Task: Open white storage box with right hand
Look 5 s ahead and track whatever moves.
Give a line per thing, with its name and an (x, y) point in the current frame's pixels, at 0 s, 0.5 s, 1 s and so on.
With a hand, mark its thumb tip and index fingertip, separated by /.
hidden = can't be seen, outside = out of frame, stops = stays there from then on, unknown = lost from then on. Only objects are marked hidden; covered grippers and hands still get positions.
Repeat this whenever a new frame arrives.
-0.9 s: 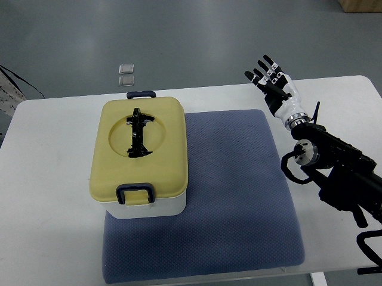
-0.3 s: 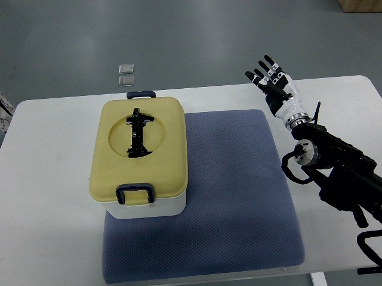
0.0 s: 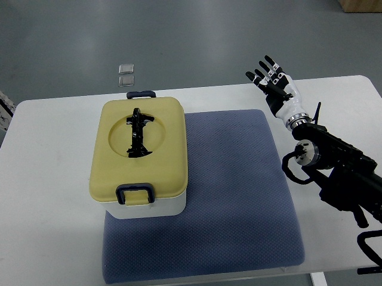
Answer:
yellow lid with black handle: (140, 148) (140, 148) (140, 148) (140, 148) (140, 148) (140, 148) (140, 148) (140, 148) (140, 148) (141, 146) (145, 142)
white and black robot hand: (290, 95)/(266, 57) (295, 85)/(270, 45) (253, 59)/(245, 21) (214, 45)/(217, 10) (193, 80)/(173, 55) (171, 115)/(129, 100) (156, 138)/(102, 131) (151, 134)/(113, 133) (148, 132)/(123, 136) (147, 130)/(129, 136) (147, 122)/(130, 129)

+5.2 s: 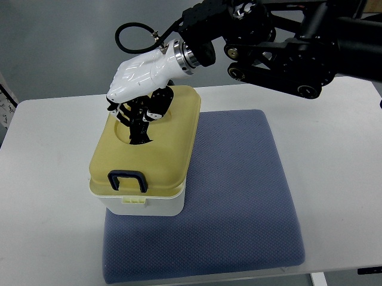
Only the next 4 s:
yellow lid with black handle: (146, 139) (178, 136) (209, 133) (241, 129) (226, 149) (223, 158) stops
white storage box: (140, 159) (140, 159) (140, 159) (140, 159) (124, 163) (122, 164) stops
white and black robot hand: (147, 118)/(128, 125) (182, 115)/(164, 119) (218, 113)/(200, 113) (253, 110)/(235, 108) (238, 132)/(220, 129) (241, 139)/(199, 118) (229, 93)/(204, 53) (264, 48)/(267, 12) (315, 79)/(286, 40)

